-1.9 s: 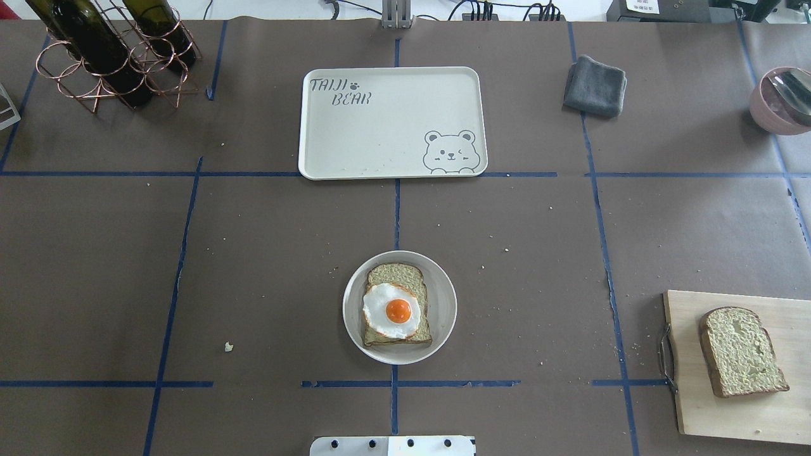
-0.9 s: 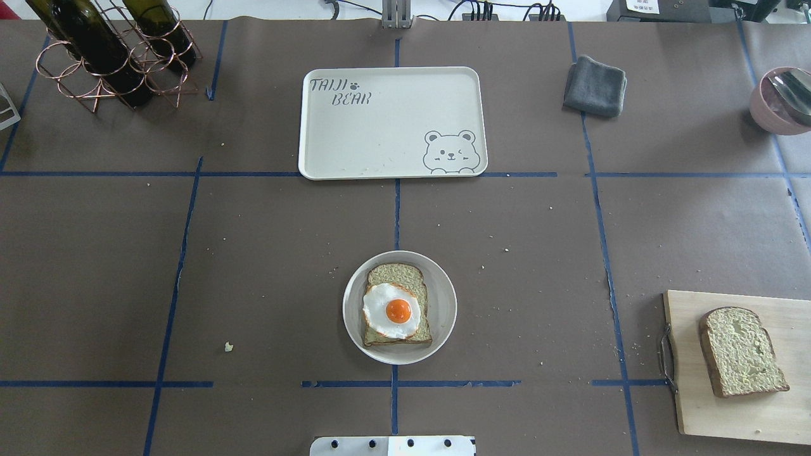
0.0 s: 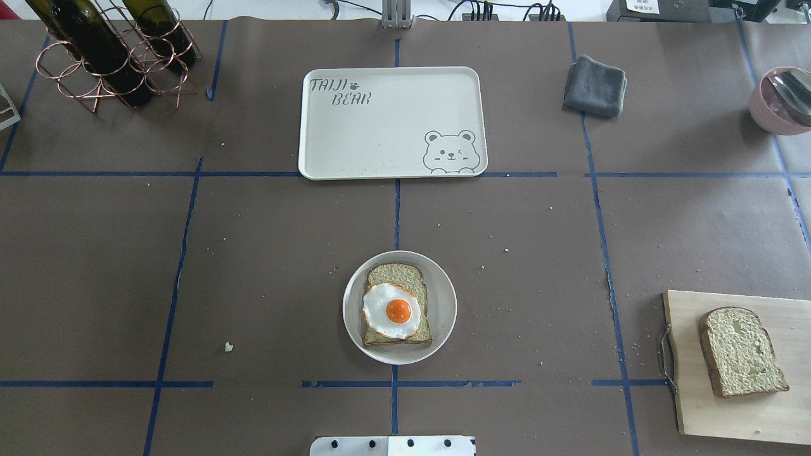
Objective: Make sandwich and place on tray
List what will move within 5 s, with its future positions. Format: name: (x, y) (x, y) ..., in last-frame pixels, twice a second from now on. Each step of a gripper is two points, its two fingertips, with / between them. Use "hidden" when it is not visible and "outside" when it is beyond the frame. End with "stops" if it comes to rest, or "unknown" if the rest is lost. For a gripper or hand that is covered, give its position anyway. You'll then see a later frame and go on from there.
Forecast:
robot's left gripper: outside outside outside/(12, 100) (16, 103)/(60, 111) (31, 108)/(74, 115) stops
robot's right gripper: outside (767, 155)/(810, 156) (761, 215)/(805, 216) (765, 294)/(809, 298) (745, 338)/(793, 338) (752, 352)/(792, 350) (754, 352)/(780, 351) (755, 354)/(781, 354) (753, 357)/(778, 357) (757, 357)/(766, 357) (750, 348)/(756, 348)

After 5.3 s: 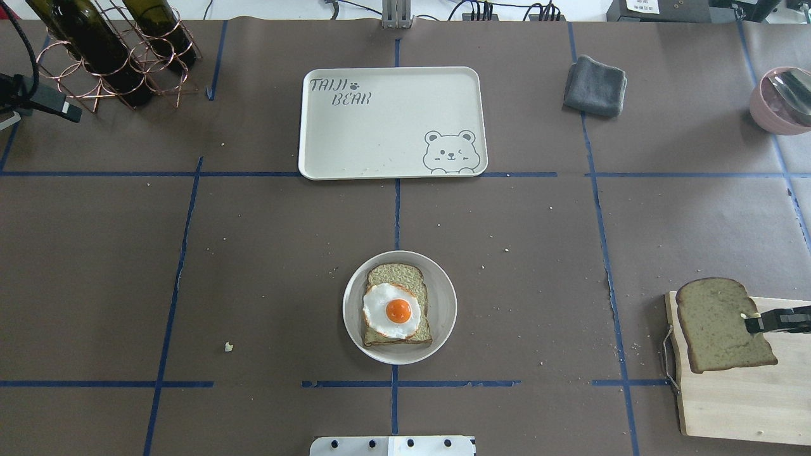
plain bread slice: (724, 326) (631, 264) (526, 230) (404, 269) (396, 297) stops
robot's left gripper: (33, 109)/(76, 116) (33, 110)/(76, 116) (32, 113)/(75, 118) (32, 114)/(75, 119) (32, 113)/(75, 119) (35, 111)/(78, 117) (70, 107)/(113, 107) (186, 173)/(232, 166) (270, 245)/(314, 237) (315, 295)/(349, 290) (329, 308)/(352, 305)
robot's right gripper: (745, 325)/(749, 325) (678, 264)/(681, 264) (533, 220)/(536, 221) (428, 271)/(432, 271) (418, 298)/(422, 299) (412, 297)/(425, 299) (414, 263)/(464, 274) (487, 218)/(541, 223) (581, 185)/(633, 180) (630, 179)/(681, 174) (633, 179)/(684, 174)

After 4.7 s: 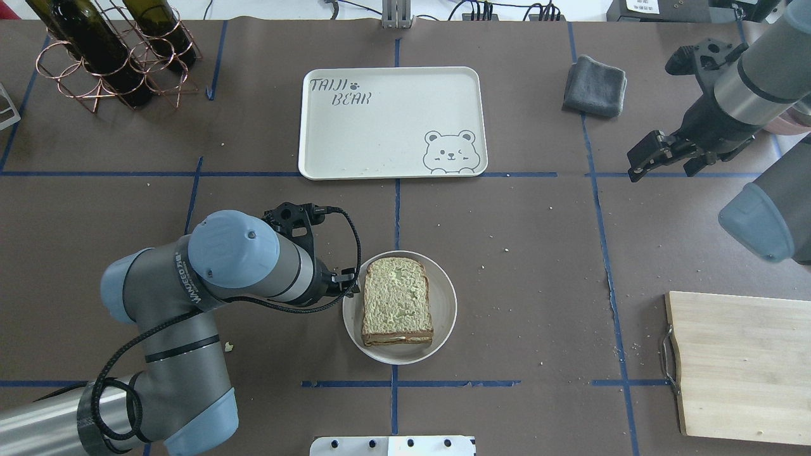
plain bread slice: (397, 300) (397, 300) (397, 300) (402, 304) (405, 278) (405, 228) (405, 149) (389, 96) (382, 83) (389, 93) (396, 102)
round white plate: (399, 307) (399, 307) (399, 307) (403, 312) (404, 290) (404, 245) (411, 164) (400, 108) (393, 94) (395, 104) (397, 113)
bread slice with fried egg: (397, 305) (397, 305) (397, 305) (400, 310) (402, 288) (403, 243) (408, 167) (397, 113) (390, 99) (394, 108) (398, 117)
robot's left gripper: (324, 304)/(353, 299) (333, 309)/(351, 307) (342, 318)/(359, 316) (352, 324)/(357, 324) (354, 310)/(358, 310) (349, 258)/(352, 257) (370, 199)/(372, 197) (372, 133)/(373, 131) (370, 137)/(371, 134) (365, 156)/(377, 136) (313, 159)/(345, 123)
robot's right gripper: (633, 179)/(684, 174) (634, 179)/(685, 174) (634, 178)/(685, 174) (635, 178)/(686, 173) (640, 176)/(691, 171) (693, 174)/(743, 165) (769, 168)/outside outside outside stops

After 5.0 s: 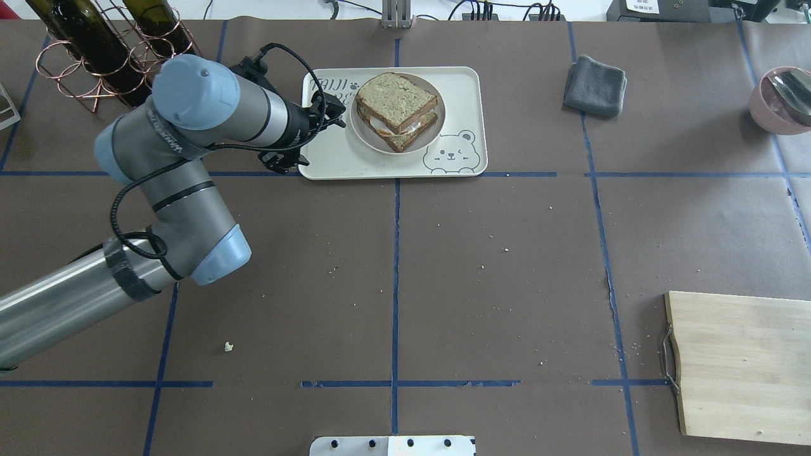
robot's left gripper: (308, 158)/(340, 124) (199, 119)/(249, 107) (46, 93)/(100, 108) outside outside outside outside outside stops

